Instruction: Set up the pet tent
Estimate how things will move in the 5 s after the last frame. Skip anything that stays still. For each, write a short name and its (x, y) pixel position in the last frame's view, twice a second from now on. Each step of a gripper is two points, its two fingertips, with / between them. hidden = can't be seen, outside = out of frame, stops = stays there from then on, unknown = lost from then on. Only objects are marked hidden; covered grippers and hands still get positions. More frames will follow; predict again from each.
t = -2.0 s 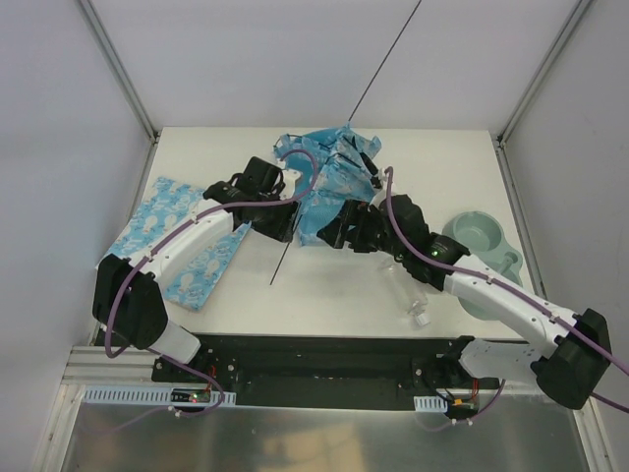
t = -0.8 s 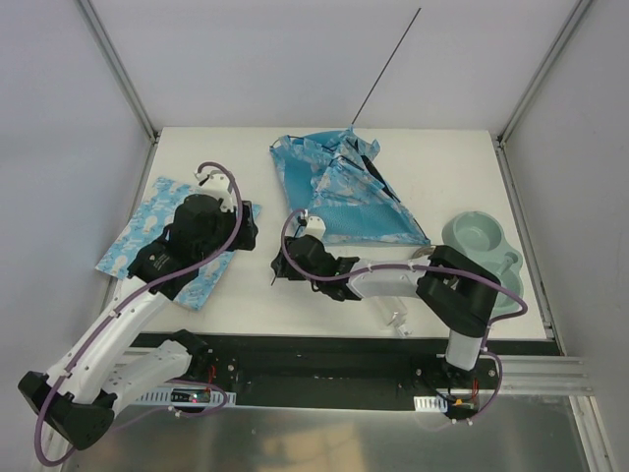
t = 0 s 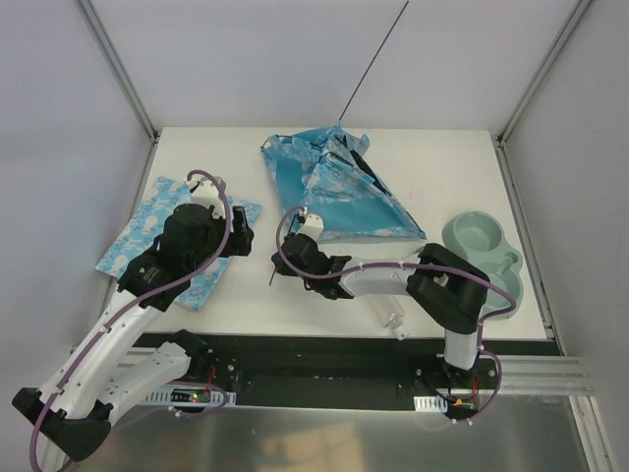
blue patterned pet tent with black poles: (335, 188) (342, 179) (349, 170) (354, 159) (355, 151) (363, 158) (380, 175) (419, 199) (437, 218) (356, 180) (370, 199)
robot's left gripper: (223, 229)/(252, 232) (224, 231)/(252, 235) (222, 229)/(254, 233) (250, 224)/(277, 236) (254, 226)/(279, 241) (260, 228)/(284, 245) (272, 228)/(292, 248) (274, 225)/(294, 245) (275, 227)/(294, 246) (269, 243)/(290, 259) (272, 250)/(292, 265)
robot's right gripper: (275, 257)/(275, 257) (277, 252)/(277, 252) (290, 243)/(290, 243) (295, 230)/(295, 230) (298, 222)/(298, 222) (324, 230)/(324, 230) (345, 240)/(345, 240) (384, 251)/(384, 251) (344, 250)/(344, 250) (299, 228)/(299, 228) (289, 226)/(289, 226)

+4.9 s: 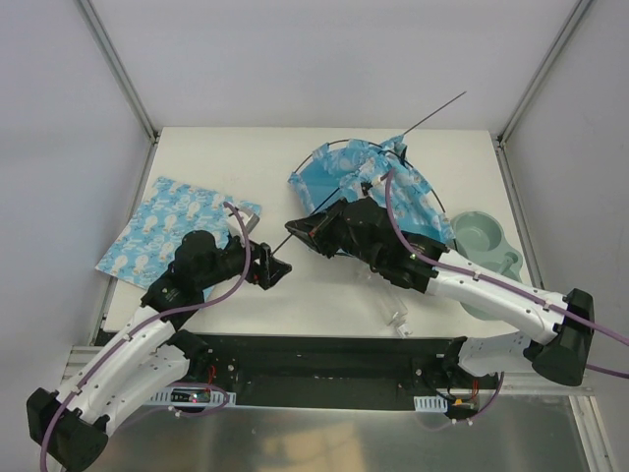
blue patterned pet tent with black poles: (371, 199) (364, 202) (365, 207) (361, 204) (358, 200) (358, 197) (355, 194) (369, 192) (380, 189) (384, 193) (385, 200)
robot's left gripper: (270, 250)/(291, 265) (279, 234)/(299, 251) (280, 226)/(301, 245) (284, 223)/(304, 243) (290, 217)/(310, 237) (298, 212)/(313, 227) (308, 219)/(310, 220) (308, 220)/(309, 221) stops
robot's right gripper: (289, 226)/(289, 226) (289, 224)/(289, 224) (289, 220)/(289, 220) (290, 217)/(290, 217) (288, 209)/(288, 209) (288, 209)/(288, 209) (292, 205)/(292, 205) (315, 201)/(315, 201) (331, 190)/(331, 190) (334, 191)/(334, 191) (333, 182)/(333, 182)

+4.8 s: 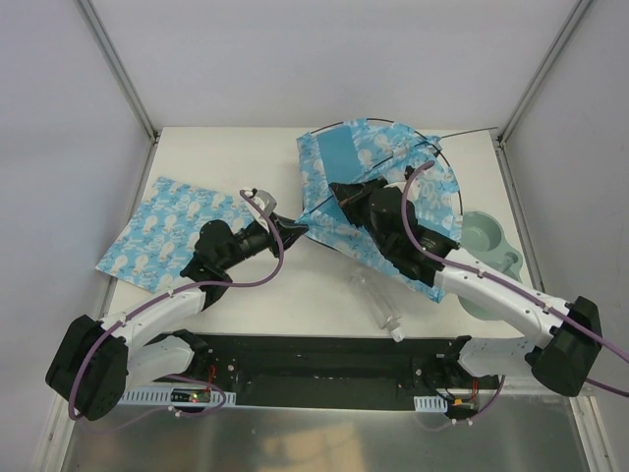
blue patterned pet tent with black poles: (383, 199) (388, 203) (390, 206) (390, 210) (389, 213) (389, 213) (389, 212) (386, 208) (375, 200) (374, 197) (373, 194)
clear plastic bottle with white cap: (379, 305) (388, 301) (398, 294) (405, 290) stops
robot's left gripper: (306, 223)/(307, 224) (306, 224)/(307, 225) (306, 224)/(306, 225) (305, 226)/(306, 227) (304, 227)/(305, 228) (304, 228)/(305, 229) (304, 228)/(305, 229) (304, 228)/(305, 229) (305, 232)/(306, 233) (307, 234)/(308, 235) (307, 240)/(308, 241)
robot's right gripper: (334, 185)/(334, 185) (335, 182)/(335, 182) (334, 186)/(334, 186) (334, 185)/(334, 185) (334, 187)/(334, 187) (334, 187)/(334, 187) (334, 189)/(334, 189) (334, 191)/(334, 191) (327, 202)/(327, 202) (322, 201)/(322, 201) (315, 208)/(315, 208)

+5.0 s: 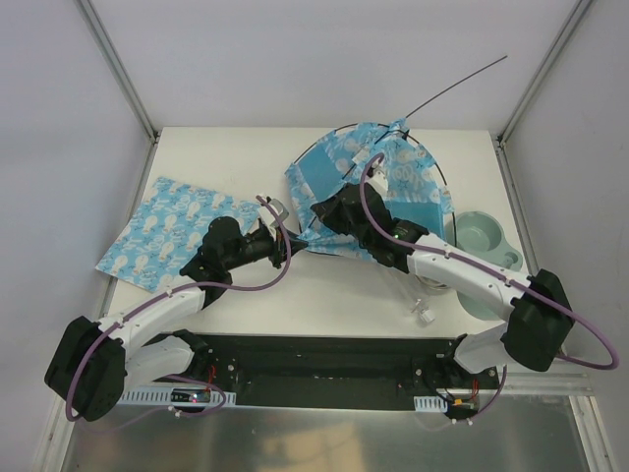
blue patterned pet tent with black poles: (372, 194) (372, 195) (372, 197) (371, 200) (365, 202) (358, 199) (355, 199) (355, 200) (354, 198) (354, 194) (348, 218)
robot's left gripper: (307, 240)/(308, 241) (305, 242)/(307, 244) (289, 245)/(302, 260) (291, 232)/(305, 244) (287, 217)/(300, 228) (289, 219)/(295, 223) (289, 222)/(290, 222) (286, 232)/(287, 232) (286, 234)/(287, 235) stops
robot's right gripper: (315, 208)/(315, 208) (315, 208)/(315, 208) (316, 208)/(316, 208) (313, 197)/(313, 197) (311, 194)/(311, 194) (310, 194)/(310, 194) (308, 196)/(308, 196) (301, 198)/(301, 198) (297, 200)/(297, 200) (295, 204)/(295, 204) (286, 207)/(290, 209)

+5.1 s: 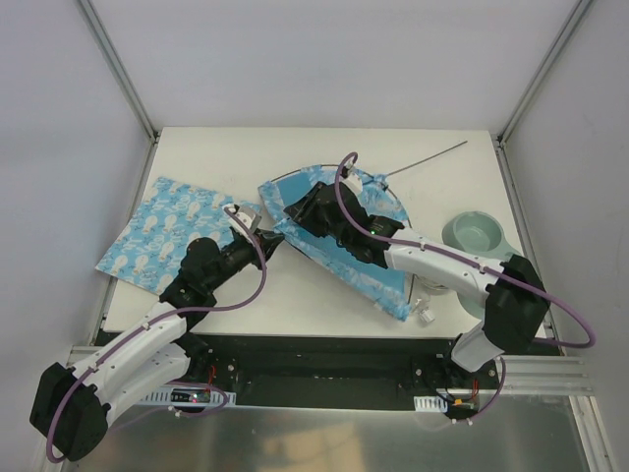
blue patterned pet tent with black poles: (346, 227) (343, 226) (338, 230) (333, 232) (317, 230) (307, 224) (299, 221) (311, 195) (307, 187) (307, 178) (314, 174)
robot's left gripper: (282, 233)/(283, 234) (277, 232)/(278, 233) (256, 236)/(269, 241) (237, 246)/(259, 253) (215, 228)/(245, 237) (212, 215)/(250, 225) (212, 211)/(251, 221) (211, 203)/(250, 212) (215, 206)/(253, 214) (225, 219)/(260, 224) (246, 233)/(277, 239)
robot's right gripper: (286, 210)/(294, 215) (300, 206)/(318, 220) (377, 182)/(401, 198) (363, 199)/(380, 207) (365, 198)/(365, 199) (358, 197)/(361, 198) (354, 202)/(354, 202) (352, 168)/(352, 168) (347, 166)/(347, 166) (337, 172)/(337, 172) (328, 180)/(343, 199)

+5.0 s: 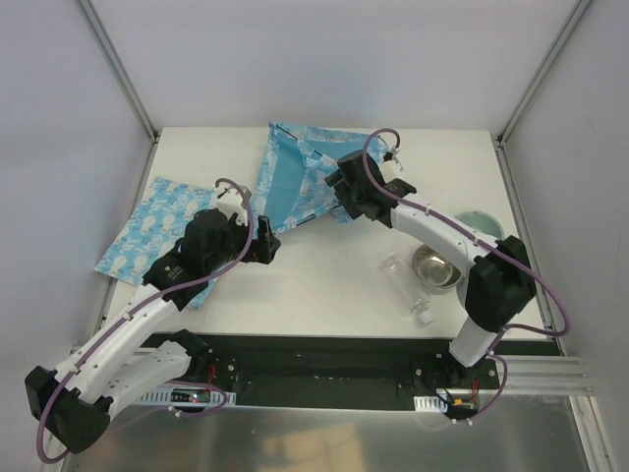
blue patterned pet tent with black poles: (314, 174) (322, 176) (324, 177) (362, 153) (346, 149) (341, 159) (339, 161) (337, 162) (333, 163) (328, 163) (321, 157)
clear plastic bottle with white cap: (406, 289) (406, 289) (406, 289) (386, 293) (346, 306) (307, 319) (290, 321) (282, 313) (270, 300) (255, 285) (243, 270)
robot's left gripper: (248, 234)/(279, 241) (260, 237)/(289, 243) (258, 232)/(288, 239) (254, 228)/(284, 235) (253, 229)/(284, 236) (270, 281)/(294, 280) (275, 310)/(296, 307) (268, 276)/(294, 274) (284, 240)/(308, 243) (299, 229)/(319, 233) (317, 228)/(333, 230)
robot's right gripper: (329, 181)/(344, 201) (369, 207)/(395, 213) (385, 241)/(400, 238) (396, 222)/(398, 222) (394, 200)/(396, 200) (364, 205)/(365, 205) (355, 208)/(356, 208) (352, 217)/(353, 217) (343, 215)/(344, 215) (336, 207)/(337, 207) (321, 195)/(323, 196)

